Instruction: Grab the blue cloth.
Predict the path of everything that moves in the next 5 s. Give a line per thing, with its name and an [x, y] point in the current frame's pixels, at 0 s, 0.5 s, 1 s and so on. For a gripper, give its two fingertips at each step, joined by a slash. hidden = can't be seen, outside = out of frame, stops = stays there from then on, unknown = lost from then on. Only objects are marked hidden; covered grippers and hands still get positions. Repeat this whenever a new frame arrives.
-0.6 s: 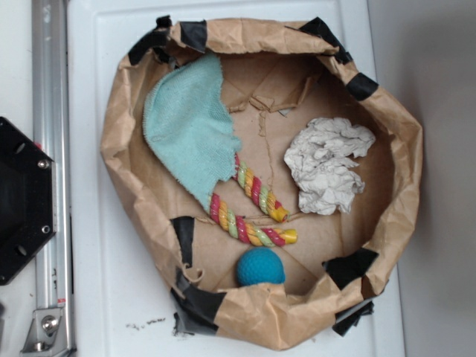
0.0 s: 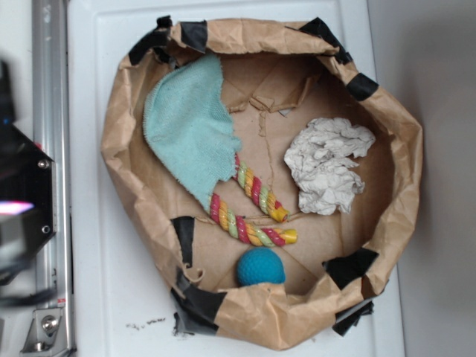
black robot gripper: outside outside [195, 128]/[248, 144] [169, 117]/[216, 136] [170, 106]/[218, 123] [167, 108]/[218, 124] [187, 113]/[253, 128] [186, 122]/[258, 142] [163, 123]/[223, 150] [160, 117]/[209, 144] [169, 116]/[218, 143]

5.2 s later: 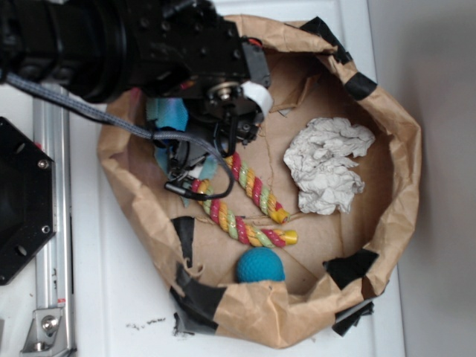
light blue cloth: [190, 126] [189, 127] [187, 126] [187, 127] [188, 127] [189, 128] [192, 130] [195, 133] [197, 133] [202, 130] [202, 129]
multicolored twisted rope: [231, 193] [235, 193] [235, 193] [235, 193] [235, 193] [235, 193] [235, 193] [235, 193] [236, 193] [240, 193] [242, 193]
black robot gripper: [175, 118]/[222, 143] [166, 121]/[212, 140] [158, 119]/[202, 144] [156, 118]/[202, 141] [155, 116]/[202, 139] [154, 115]/[202, 137] [161, 119]/[208, 140] [170, 125]/[216, 145] [176, 128]/[216, 145] [189, 126]/[208, 136] [190, 120]/[202, 128]

